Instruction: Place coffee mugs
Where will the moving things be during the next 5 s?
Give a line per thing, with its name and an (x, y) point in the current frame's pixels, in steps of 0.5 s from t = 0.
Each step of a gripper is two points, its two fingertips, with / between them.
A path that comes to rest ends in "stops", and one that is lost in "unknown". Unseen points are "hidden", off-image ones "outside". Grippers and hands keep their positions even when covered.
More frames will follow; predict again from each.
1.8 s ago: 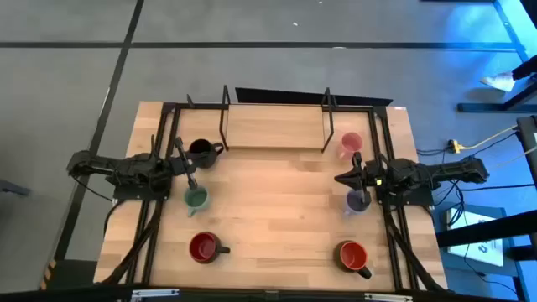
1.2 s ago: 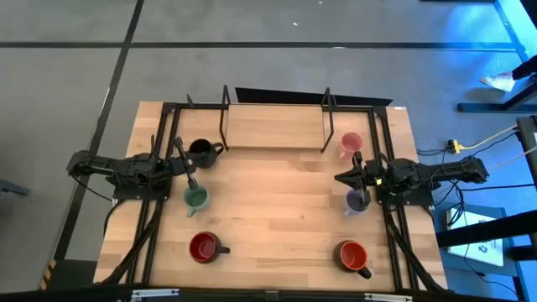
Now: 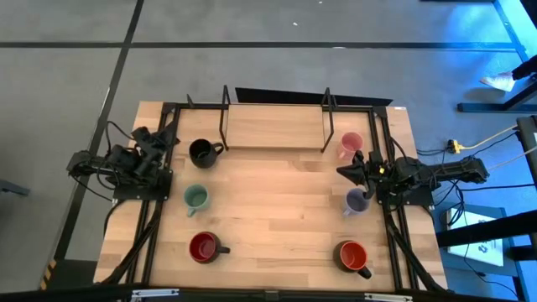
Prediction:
robot's left gripper: (177, 121)/(177, 121) (185, 125)/(184, 125) (181, 120)/(181, 120) (206, 134)/(206, 135) (226, 126)/(226, 126) (236, 117)/(237, 118) (235, 112)/(235, 113) (233, 117)/(234, 117) stops
robot's right gripper: (336, 171)/(336, 171) (338, 164)/(338, 163) (327, 156)/(327, 156) (324, 152)/(324, 151) (336, 141)/(336, 140) (339, 134)/(339, 133) (348, 130)/(348, 129) (353, 141)/(354, 141) (348, 146)/(355, 140) (342, 151)/(348, 146) (346, 149)/(346, 149)

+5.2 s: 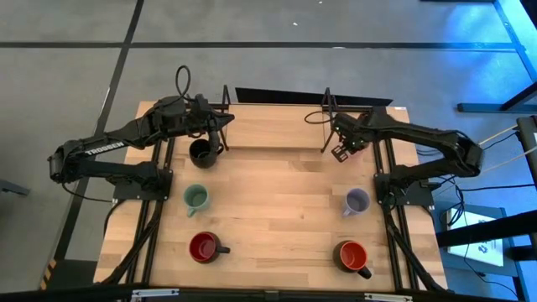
pink mug: (352, 145) (344, 155) (315, 153) (305, 116) (307, 100) (309, 103) (311, 106) (311, 107) (311, 107) hidden hidden
robot's left gripper: (234, 117)/(234, 118) (234, 117)/(234, 117) (234, 116)/(234, 117) (234, 116)/(234, 117) (234, 116)/(234, 117) (234, 116)/(234, 117) (234, 116)/(234, 117) (234, 116)/(234, 117) (234, 116)/(235, 116) (234, 116)/(235, 116) (238, 127)/(238, 128)
robot's right gripper: (349, 147)/(350, 147) (343, 164)/(343, 164) (314, 160)/(314, 160) (303, 119)/(303, 119) (306, 106)/(307, 105) (309, 110)/(309, 110) (310, 113)/(310, 113) (310, 114)/(310, 114) (309, 111)/(311, 105) (302, 125)/(303, 117) (320, 151)/(323, 144)

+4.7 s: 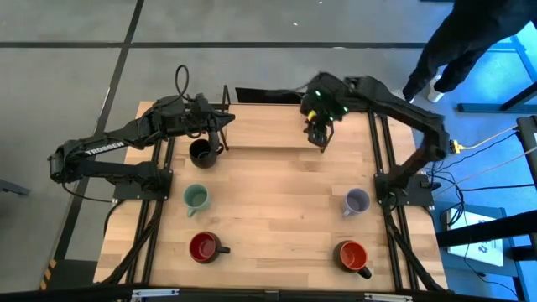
lavender mug: (357, 202) (357, 202) (357, 202) (357, 202) (357, 202) (357, 202) (357, 200) (350, 193) (331, 181) (304, 155) (290, 126)
robot's left gripper: (235, 117)/(235, 118) (238, 130)/(239, 131) stops
robot's right gripper: (305, 134)/(306, 126) (329, 165)/(332, 158) (346, 190)/(351, 184) (348, 193)/(355, 188) (351, 195)/(359, 192) (341, 200)/(348, 197) (342, 200)/(347, 198) (341, 198)/(342, 198) (324, 183)/(324, 183) (304, 161)/(304, 161) (285, 131)/(285, 131)

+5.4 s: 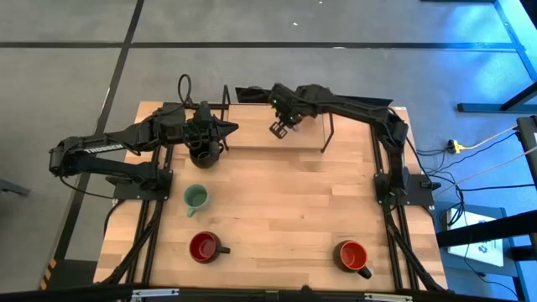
robot's right gripper: (286, 120)/(286, 120) (282, 116)/(282, 116) (285, 115)/(285, 115) (284, 115)/(286, 114) (280, 114)/(283, 111) (286, 109)/(289, 106) (298, 126)/(301, 122) (299, 120)/(302, 117) (290, 123)/(292, 120) (278, 115)/(281, 111) (278, 99)/(282, 96)

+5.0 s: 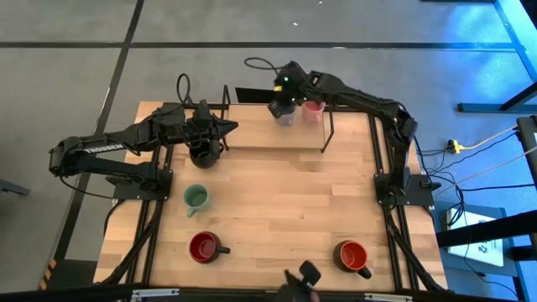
robot's left gripper: (238, 124)/(238, 125) (237, 123)/(238, 124) (237, 123)/(237, 123) (237, 121)/(237, 122) (237, 121)/(237, 122) (237, 121)/(237, 122) (237, 121)/(237, 122) (237, 121)/(237, 122) (244, 142)/(245, 147) (231, 165)/(231, 173) (202, 190)/(206, 195)
robot's right gripper: (277, 100)/(280, 97) (288, 96)/(295, 91) (287, 101)/(293, 97) (291, 102)/(293, 100) (295, 100)/(295, 100) (299, 97)/(300, 97) (298, 99)/(301, 97) (288, 89)/(293, 85) (275, 153)/(276, 146) (296, 185)/(298, 179) (301, 198)/(302, 191)

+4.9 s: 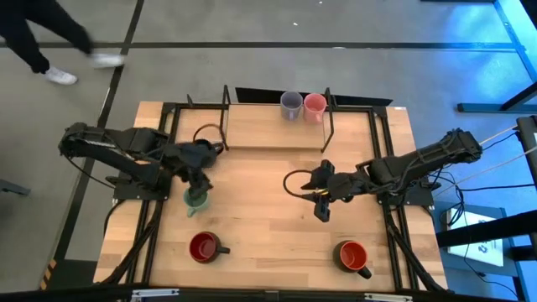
green mug: (196, 199) (196, 199) (196, 199) (196, 199) (197, 199) (198, 199) (211, 181) (224, 162) (249, 137) (266, 117) (267, 109)
robot's left gripper: (209, 182)/(212, 188) (183, 200)/(189, 204) (188, 216)/(194, 220) (185, 211)/(191, 215) (186, 211)/(192, 214) (190, 208)/(193, 211) (193, 205)/(195, 207) (216, 179)/(218, 180) (243, 148)/(245, 150) (256, 128)/(258, 129) (262, 121)/(264, 121)
robot's right gripper: (300, 197)/(301, 190) (300, 194)/(302, 187) (300, 191)/(302, 184) (302, 192)/(304, 185) (303, 192)/(304, 185) (303, 192)/(305, 185) (303, 192)/(305, 185) (302, 186)/(305, 180) stops

